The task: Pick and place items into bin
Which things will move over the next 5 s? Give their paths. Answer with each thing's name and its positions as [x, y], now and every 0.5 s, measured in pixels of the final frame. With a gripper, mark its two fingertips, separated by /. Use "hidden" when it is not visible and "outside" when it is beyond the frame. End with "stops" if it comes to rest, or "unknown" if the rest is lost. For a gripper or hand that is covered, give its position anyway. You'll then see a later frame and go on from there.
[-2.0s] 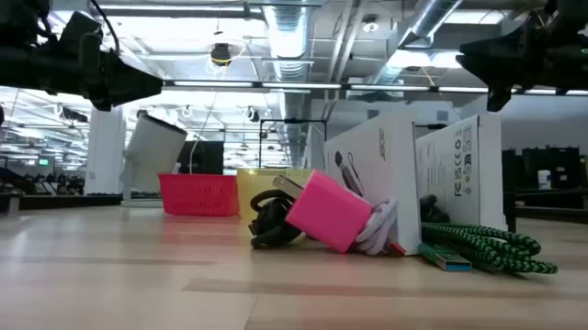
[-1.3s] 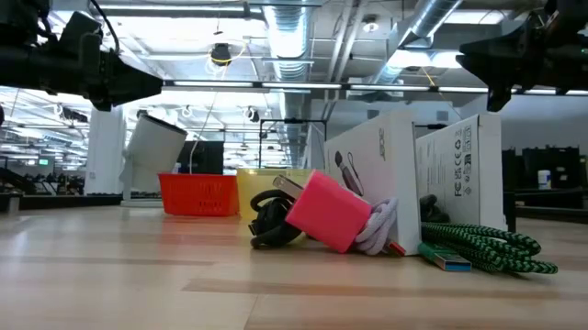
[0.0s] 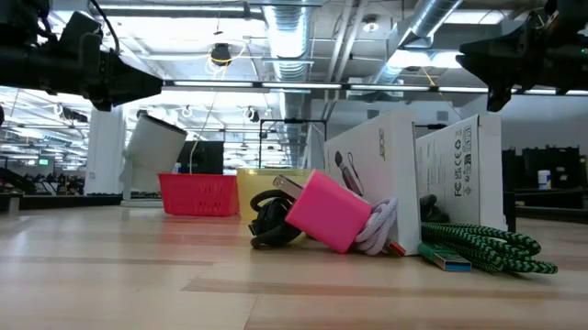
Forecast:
robot's right gripper: [458, 51]/[454, 59] [458, 51]/[454, 59] [466, 26]/[461, 35] outside/[456, 4] [427, 1]/[427, 24] [438, 63]/[451, 87] [450, 75]/[475, 104] [418, 107]/[451, 136] [403, 106]/[439, 135] [410, 115]/[446, 141] [411, 115]/[447, 141]

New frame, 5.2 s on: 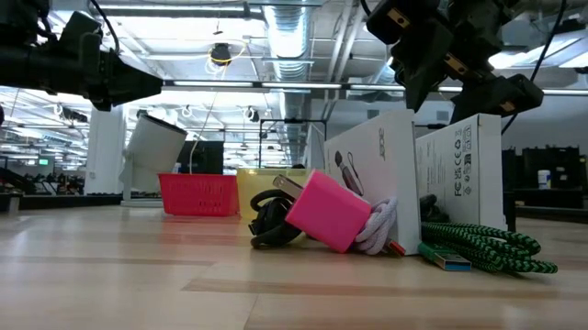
robot's right gripper: [411, 115]/[448, 141] [408, 91]/[444, 118] [401, 94]/[437, 112] [399, 115]/[435, 128] [405, 128]/[442, 140] [406, 147]/[443, 156] [406, 148]/[440, 156] [413, 150]/[433, 154] [414, 151]/[428, 154] stops

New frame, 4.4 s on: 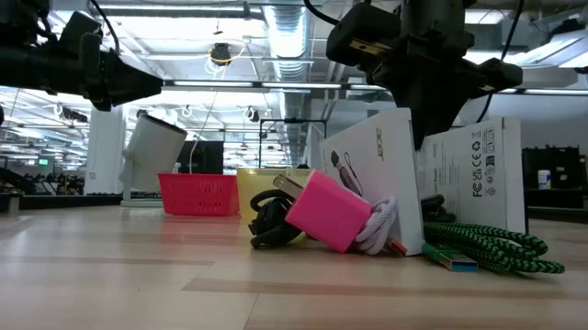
white box with certification labels: [466, 183] [465, 183] [462, 171] [445, 110] [397, 60] [358, 55] [312, 42] [290, 34] [287, 32] [275, 21] [267, 13]
robot's left gripper: [161, 91]/[163, 86] [161, 91]/[163, 86] [161, 91]/[163, 86] [161, 91]/[163, 86] [161, 91]/[163, 85] [161, 91]/[163, 86] [161, 91]/[163, 86] [161, 91]/[163, 84] [162, 88]/[163, 76] [160, 51]/[152, 32] [176, 46]/[167, 25]
robot's right gripper: [415, 151]/[426, 153] [413, 151]/[424, 153] [417, 140]/[427, 142] [412, 86]/[423, 88] [366, 33]/[374, 37] [343, 31]/[348, 34] [301, 15]/[305, 20] [286, 1]/[290, 5] [286, 0]/[290, 5] outside outside

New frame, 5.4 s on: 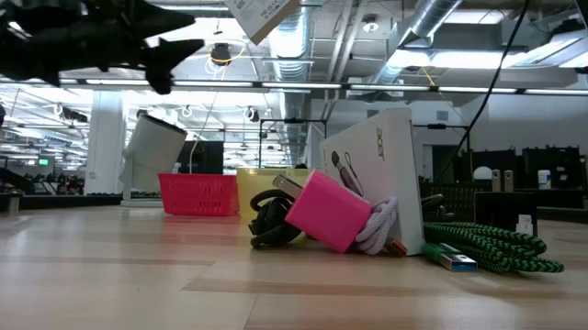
white box with certification labels: [262, 7] [268, 3] [271, 1] [273, 0] [266, 0] [269, 0] [275, 3] [257, 59] [226, 94] [203, 120] [199, 122]
robot's left gripper: [207, 39]/[199, 19] [244, 27]/[235, 5] [263, 30]/[255, 9] [261, 24]/[254, 3] [261, 0]/outside outside [266, 10]/[264, 6] [257, 71]/[257, 68] [218, 103]/[218, 99] [196, 123]/[196, 120] [196, 132]/[196, 130]

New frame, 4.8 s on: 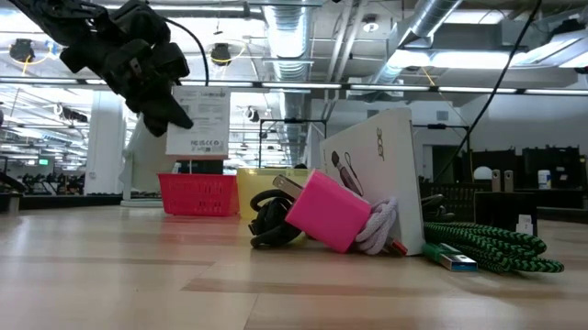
white box with certification labels: [198, 122] [201, 123] [203, 124] [204, 123] [203, 123] [197, 152] [193, 171] stops
robot's left gripper: [194, 129]/[193, 127] [198, 132]/[197, 131] [200, 132]/[198, 131] [200, 131]/[198, 129] [198, 131]/[196, 129] [200, 133]/[196, 129] [209, 126]/[208, 124] [221, 68]/[213, 57] [191, 90]/[179, 80] [182, 87]/[168, 78] [184, 85]/[169, 76]
robot's right gripper: outside outside outside outside outside outside outside outside/[333, 1] outside outside/[341, 7] [333, 19]/[353, 34]

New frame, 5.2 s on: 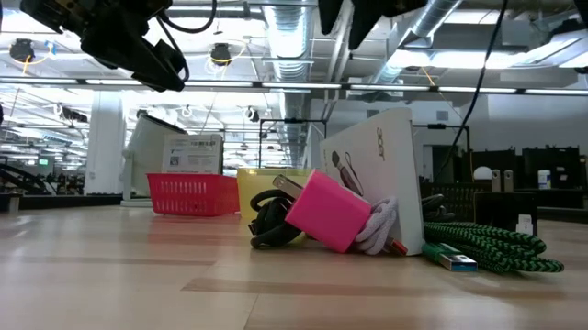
robot's left gripper: [183, 86]/[168, 77] [180, 90]/[165, 82] [177, 94]/[162, 86] [183, 48]/[162, 38] [228, 18]/[211, 9] [265, 44]/[244, 43] [304, 45]/[280, 45] [343, 63]/[318, 65] [360, 93]/[336, 96] [352, 111]/[325, 114] [357, 114]/[329, 118]
robot's right gripper: [327, 36]/[350, 50] [329, 40]/[355, 54] [346, 31]/[375, 46] [377, 32]/[390, 45] outside outside outside stops

